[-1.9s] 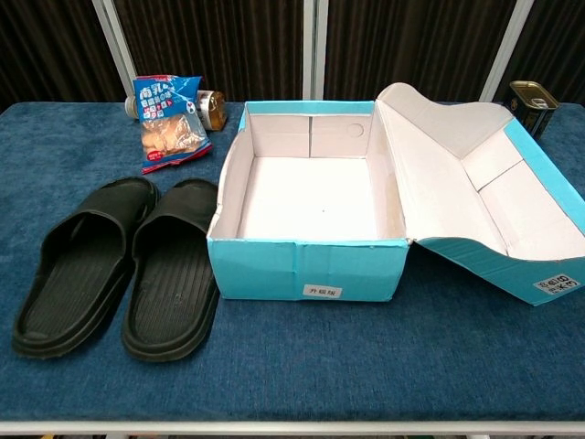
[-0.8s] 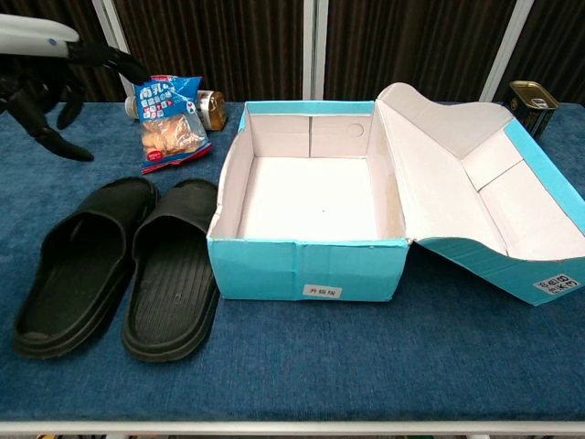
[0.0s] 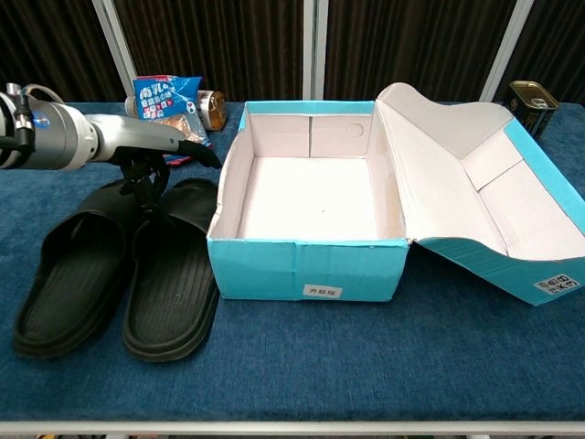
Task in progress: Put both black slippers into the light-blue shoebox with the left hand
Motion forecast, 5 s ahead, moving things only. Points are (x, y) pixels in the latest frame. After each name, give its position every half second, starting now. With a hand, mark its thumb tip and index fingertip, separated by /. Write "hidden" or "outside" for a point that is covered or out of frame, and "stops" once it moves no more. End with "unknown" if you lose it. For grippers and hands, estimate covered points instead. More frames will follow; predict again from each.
black slipper: (174, 269) (175, 271) (157, 229) (148, 133) (288, 103) (338, 131) (353, 151) (361, 179) (361, 191) (352, 192) (353, 192)
left robot hand: (172, 226)/(220, 166) (178, 224)/(217, 190) (150, 173)/(179, 141) (143, 80)/(155, 49) (275, 57)/(286, 31) (318, 86)/(324, 58) (328, 110)/(332, 80) (338, 148)/(345, 110) (339, 173)/(349, 113) (321, 157)/(351, 61) (174, 163)/(212, 72)

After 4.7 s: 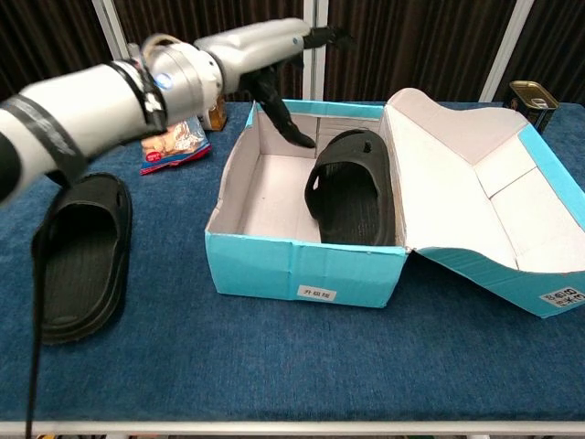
black slipper: (353, 192) (353, 192) (353, 192) (353, 192) (353, 192) (353, 192) (353, 192) (353, 192) (350, 201) (348, 201) (343, 198)
black slipper: (81, 258) (81, 258) (81, 258) (79, 265) (101, 180) (204, 122) (318, 116) (316, 146) (311, 178) (307, 186) (300, 181)
left robot hand: (314, 145)/(354, 45) (81, 175)/(117, 90) (62, 226)/(100, 158) (81, 229)/(104, 183) (92, 134)/(109, 93) (190, 72)/(197, 32) (304, 69)/(313, 18) (305, 108)/(318, 51) (300, 141)/(310, 93) (286, 163)/(301, 107) (261, 162)/(303, 78)

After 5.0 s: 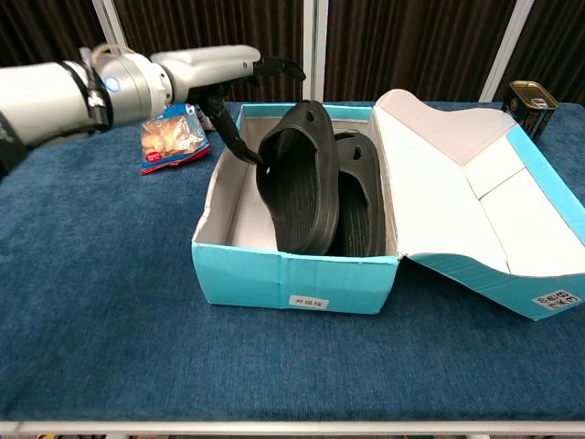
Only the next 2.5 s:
black slipper: (343, 198) (343, 198) (343, 198) (332, 190) (327, 186) (328, 187)
black slipper: (300, 181) (300, 181) (300, 181) (277, 185) (262, 186) (260, 183)
light-blue shoebox: (378, 209) (378, 209) (378, 209) (369, 203) (365, 200) (366, 200)
left robot hand: (261, 162)/(303, 78) (258, 109)/(305, 69) (286, 150)/(329, 128) (263, 172)/(304, 151) (228, 150)/(268, 124) (197, 98)/(235, 63)

